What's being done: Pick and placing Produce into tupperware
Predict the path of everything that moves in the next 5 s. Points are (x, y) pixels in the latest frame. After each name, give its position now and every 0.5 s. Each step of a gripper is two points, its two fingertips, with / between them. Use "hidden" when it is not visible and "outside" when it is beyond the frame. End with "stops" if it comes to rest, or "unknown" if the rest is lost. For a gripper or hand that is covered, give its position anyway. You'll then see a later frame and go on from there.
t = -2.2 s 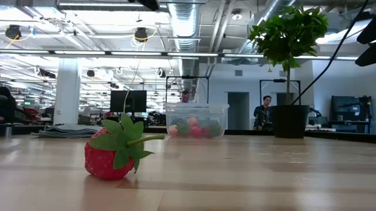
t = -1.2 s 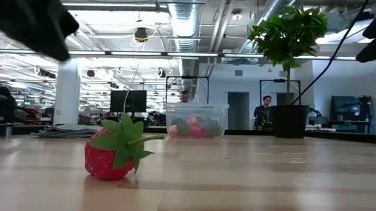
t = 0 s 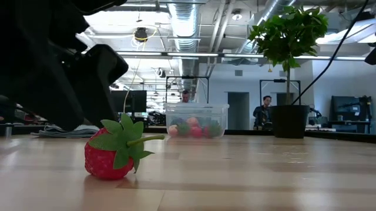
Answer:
red strawberry with green stem: (116, 150) (121, 146) (132, 148) (143, 150) (148, 151) stops
robot's left gripper: (119, 123)/(89, 117) (128, 138)/(95, 137) (139, 155)/(108, 160) (160, 146)/(135, 143) (167, 145)/(141, 142) (170, 145)/(145, 142) (172, 148)/(146, 146) (176, 161)/(147, 161) (183, 171)/(156, 176) (166, 176)/(135, 183) (161, 178)/(142, 183)

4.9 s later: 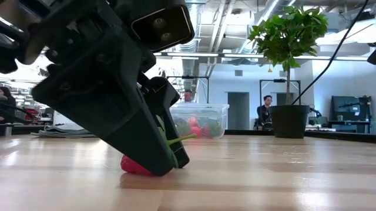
red strawberry with green stem: (150, 150) (152, 149) (158, 113) (164, 77) (170, 39) (165, 16) (158, 24) (164, 43) (170, 61) (173, 74) (177, 87)
robot's left gripper: (162, 178)/(140, 183) (161, 177)/(145, 181) (161, 164)/(145, 170) (169, 117)/(160, 117) (186, 48)/(186, 43) (176, 20)/(177, 15) (167, 29)/(170, 28) (172, 46)/(176, 46) (176, 64)/(181, 64) (179, 75)/(183, 73) (179, 86)/(181, 83)
robot's right gripper: outside/(375, 61) outside/(375, 61) outside/(375, 61) outside/(371, 60) outside/(365, 57) (373, 24)/(361, 54) (369, 18)/(359, 50) (370, 15)/(359, 48) (366, 13)/(357, 48) (325, 28)/(330, 56) (288, 38)/(299, 61)

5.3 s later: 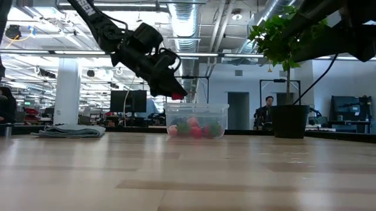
red strawberry with green stem: (179, 94) (180, 99) (182, 104) (177, 121) stops
robot's left gripper: (184, 98)/(186, 95) (188, 103)/(190, 100) (188, 102)/(191, 98) (189, 94)/(193, 85) (174, 50)/(177, 36) (135, 51)/(138, 37) outside outside outside (96, 10)/outside (98, 13)/outside
robot's right gripper: (281, 38)/(294, 60) (278, 38)/(292, 62) (278, 39)/(292, 62) (279, 39)/(292, 62) (278, 46)/(291, 65) (257, 54)/(270, 68) (209, 17)/(219, 33) outside/(220, 10) outside/(265, 17) (281, 14)/(277, 32) (297, 15)/(290, 35)

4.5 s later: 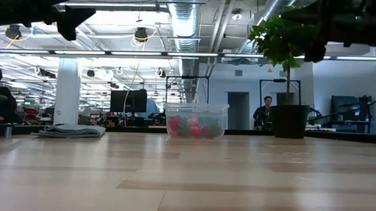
robot's left gripper: (96, 10)/outside (98, 13)/outside (96, 17)/outside (98, 50)/(91, 36) (99, 41)/(90, 32) (101, 42)/(92, 36) (97, 49)/(83, 42) (96, 46)/(81, 39) (95, 45)/(79, 36) (97, 48)/(83, 39) (98, 51)/(84, 44)
robot's right gripper: (281, 14)/(277, 32) (297, 15)/(290, 35) (302, 17)/(295, 36) (297, 43)/(293, 59) (302, 38)/(294, 50) (304, 38)/(295, 51) (313, 34)/(300, 48) (320, 17)/(302, 36) (315, 27)/(298, 43) (308, 42)/(294, 55) (310, 43)/(295, 55)

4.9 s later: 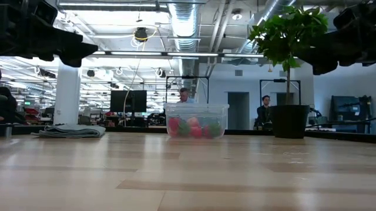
robot's left gripper: (97, 49)/(84, 41) (98, 57)/(83, 52) (93, 22)/(77, 17) (94, 27)/(78, 22) (94, 42)/(76, 36) (94, 41)/(76, 35) (94, 41)/(76, 35) stops
robot's right gripper: (309, 42)/(295, 54) (310, 46)/(295, 58) (314, 38)/(297, 52) (322, 36)/(301, 50) (322, 36)/(301, 50) (320, 41)/(300, 52) (317, 40)/(298, 50) (321, 41)/(300, 51) stops

